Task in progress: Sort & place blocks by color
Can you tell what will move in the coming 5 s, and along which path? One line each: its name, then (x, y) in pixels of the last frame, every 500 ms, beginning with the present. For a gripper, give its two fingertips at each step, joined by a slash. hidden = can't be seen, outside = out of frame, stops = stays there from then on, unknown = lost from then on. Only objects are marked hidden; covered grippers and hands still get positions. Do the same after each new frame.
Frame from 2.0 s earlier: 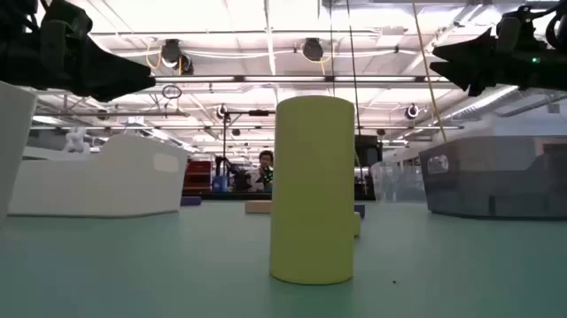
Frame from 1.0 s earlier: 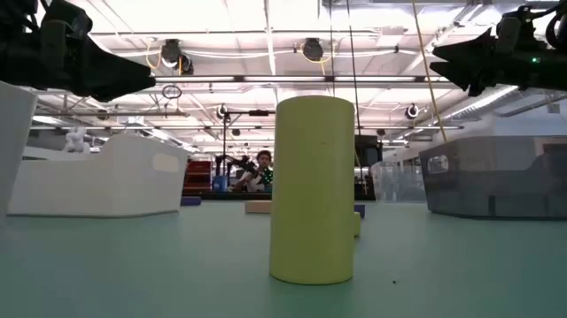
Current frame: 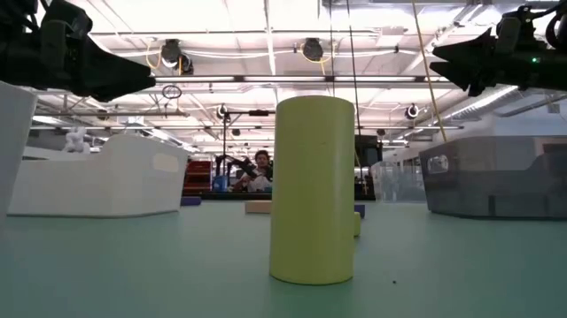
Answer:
robot's left gripper: (156, 81)/(151, 71) (156, 81)/(151, 71) (156, 81)/(151, 70) (156, 81)/(151, 71) (156, 74)/(151, 63) (155, 61)/(150, 42) (150, 39)/(144, 9) (158, 14)/outside (191, 27)/(200, 9) (189, 89)/(205, 77) (172, 151)/(193, 145)

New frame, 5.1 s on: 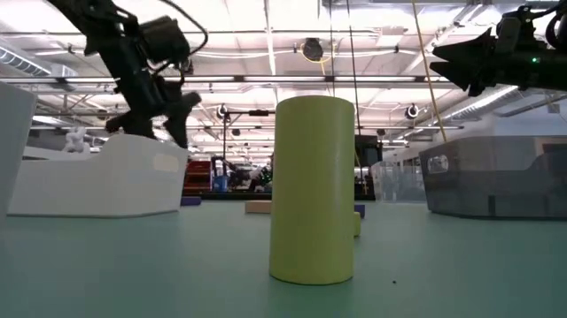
tan wooden block: hidden hidden hidden hidden (189, 163) (183, 144) (177, 124) (174, 113) hidden hidden hidden
robot's left gripper: (163, 158)/(185, 153) (129, 181)/(157, 179) (135, 200)/(163, 197) (141, 203)/(155, 203) (199, 163)/(209, 158) (276, 51)/(278, 45) (261, 88)/(260, 76) (140, 150)/(146, 141) (124, 161)/(139, 152) (182, 116)/(195, 101) (204, 159)/(218, 151)

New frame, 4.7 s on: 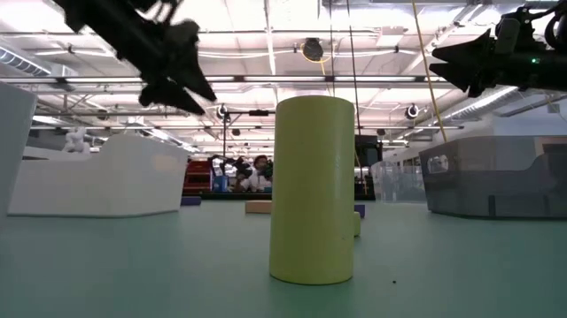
purple block: (189, 201) (189, 201) (189, 201) (187, 201) (257, 126) (271, 82) (261, 38) (179, 4) hidden hidden hidden
robot's left gripper: (206, 116)/(217, 103) (196, 177)/(211, 170) (179, 205)/(193, 203) (182, 204)/(189, 204) (265, 124)/(269, 118) (289, 33)/(289, 23) (285, 50)/(284, 29) (110, 14)/outside outside outside (63, 35)/outside

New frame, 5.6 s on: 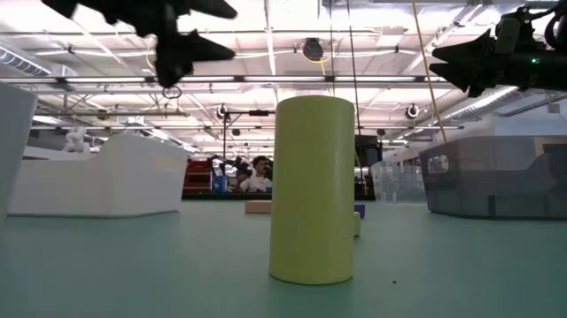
long tan wooden block: (280, 207) (280, 207) (280, 207) (282, 207) hidden (314, 3) hidden (159, 94) (112, 116) hidden hidden
robot's left gripper: (237, 55)/(237, 18) (280, 113)/(279, 99) (283, 180)/(279, 186) (279, 208)/(275, 214) (283, 206)/(285, 207) (321, 77)/(326, 66) outside (230, 36)/(232, 15) (93, 117)/(98, 115) (62, 156)/(70, 166) (83, 149)/(95, 158)
robot's right gripper: (432, 55)/(429, 70) (432, 55)/(429, 70) (432, 55)/(429, 70) (432, 55)/(429, 70) (431, 55)/(429, 70) (431, 56)/(429, 70) (430, 58)/(428, 72) (432, 52)/(427, 73) (438, 33)/(429, 61) (424, 22)/(417, 49) (383, 63)/(380, 86)

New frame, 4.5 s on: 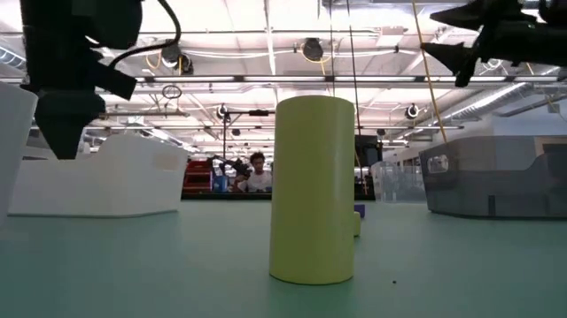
green block: hidden hidden hidden hidden hidden hidden hidden hidden hidden (342, 79) (391, 121)
robot's left gripper: (62, 156)/(70, 166) (83, 149)/(95, 158) (117, 128)/(129, 132) (134, 116)/(145, 120) (134, 116)/(144, 120) (134, 116)/(144, 120) (134, 116)/(144, 120) (134, 116)/(145, 120) (174, 109)/(187, 107) (241, 64)/(258, 51) (250, 54)/(267, 40)
robot's right gripper: (424, 22)/(417, 49) (383, 63)/(380, 86) (362, 103)/(356, 116) (319, 127)/(317, 140) (286, 153)/(301, 166) (289, 188)/(307, 194) (294, 209)/(308, 209) (285, 187)/(291, 189) (289, 76)/(293, 80) (328, 69)/(334, 70) (388, 129)/(396, 128)

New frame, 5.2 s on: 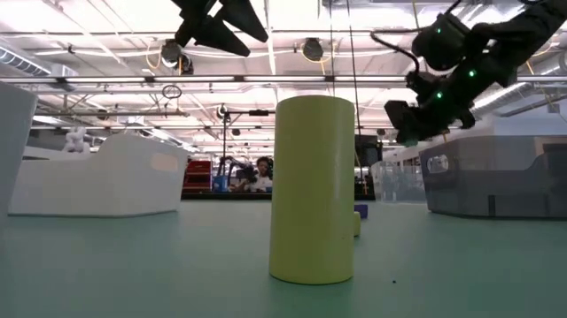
purple block: (353, 211) (353, 211) (353, 211) (353, 211) (353, 211) (341, 179) (327, 139) (313, 98) (310, 62) (306, 41) (306, 36)
robot's left gripper: (250, 54)/(267, 40) (250, 54)/(267, 40) (250, 57)/(267, 46) (246, 69)/(262, 58) (231, 84)/(246, 74) (229, 76)/(242, 62) (229, 73)/(240, 59) (234, 77)/(247, 64) (279, 45)/(296, 22) (282, 49)/(299, 28) (297, 30)/(300, 24)
robot's right gripper: (398, 144)/(406, 144) (402, 168)/(419, 171) (359, 123)/(370, 136) (351, 133)/(345, 142) (352, 166)/(330, 174) (345, 222)/(320, 216) (337, 222)/(330, 220) (306, 109)/(306, 106) (308, 65)/(309, 60) (301, 36)/(301, 30) (300, 34)/(301, 26)

